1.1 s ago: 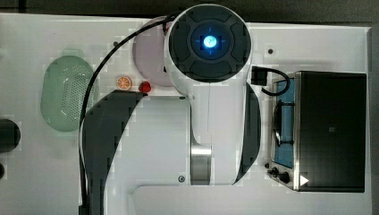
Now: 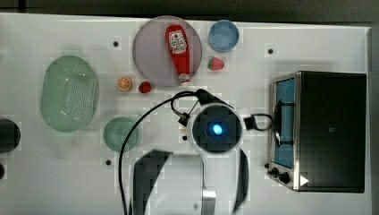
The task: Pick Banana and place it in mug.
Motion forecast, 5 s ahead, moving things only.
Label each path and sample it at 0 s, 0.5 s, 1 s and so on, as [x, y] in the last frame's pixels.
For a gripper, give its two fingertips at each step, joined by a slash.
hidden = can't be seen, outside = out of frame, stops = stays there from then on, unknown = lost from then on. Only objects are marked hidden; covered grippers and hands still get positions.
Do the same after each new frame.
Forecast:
yellow banana: [195, 127] [195, 127] [195, 127] [195, 127] [198, 127] [200, 127] hidden hidden [106, 133] [113, 132] [118, 133]
gripper: [219, 142]/[192, 125] [214, 146]/[190, 139] [213, 134]/[189, 130] [211, 136]/[193, 133] [203, 131]/[192, 130] [213, 136]/[201, 134] [196, 134]/[179, 131] [142, 151]/[127, 146] [109, 145]/[95, 139] [111, 147]/[101, 141] [124, 139]/[104, 126]

